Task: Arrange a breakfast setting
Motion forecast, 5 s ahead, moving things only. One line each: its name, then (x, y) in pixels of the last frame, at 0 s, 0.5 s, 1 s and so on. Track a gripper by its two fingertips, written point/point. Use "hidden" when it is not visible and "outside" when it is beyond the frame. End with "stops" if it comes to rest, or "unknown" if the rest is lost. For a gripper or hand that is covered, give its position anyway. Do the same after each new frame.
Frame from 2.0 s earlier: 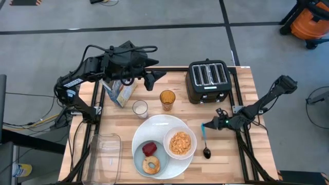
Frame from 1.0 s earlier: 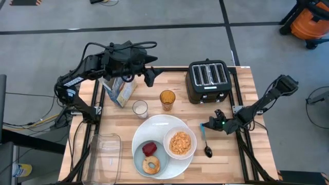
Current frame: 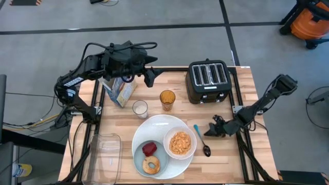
robot's left gripper: (158, 59)/(165, 69) (158, 59)/(165, 69) (158, 59)/(165, 69) (157, 60)/(165, 70) (157, 60)/(165, 70) (157, 60)/(165, 70) (157, 60)/(165, 70) (157, 60)/(165, 70) (157, 61)/(165, 70) (156, 63)/(163, 72) (151, 64)/(158, 75)
robot's right gripper: (203, 135)/(204, 135) (203, 138)/(204, 139) (196, 134)/(197, 134) (196, 131)/(196, 131) (197, 131)/(197, 131) (203, 133)/(204, 133) (212, 136)/(213, 136) (208, 143)/(208, 143) (205, 146)/(206, 146) (206, 145)/(206, 145) (212, 124)/(211, 124)

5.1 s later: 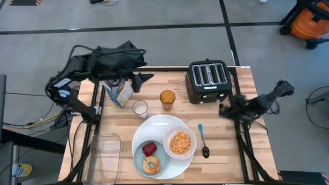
robot's left gripper: (148, 64)/(154, 75) (126, 64)/(132, 76) (123, 79)/(129, 91) (134, 108)/(132, 121) (131, 114)/(128, 125) (128, 117)/(124, 127) (127, 120)/(122, 131) (127, 121)/(122, 132) (127, 119)/(124, 129) stops
robot's right gripper: (220, 116)/(219, 116) (259, 108)/(256, 107) (282, 126)/(280, 125) (269, 141)/(266, 141) (257, 145)/(255, 144) (249, 146)/(248, 146) (246, 145)/(244, 144) (242, 144)/(240, 143) (241, 144)/(239, 143) (227, 136)/(226, 134) (216, 133)/(215, 132)

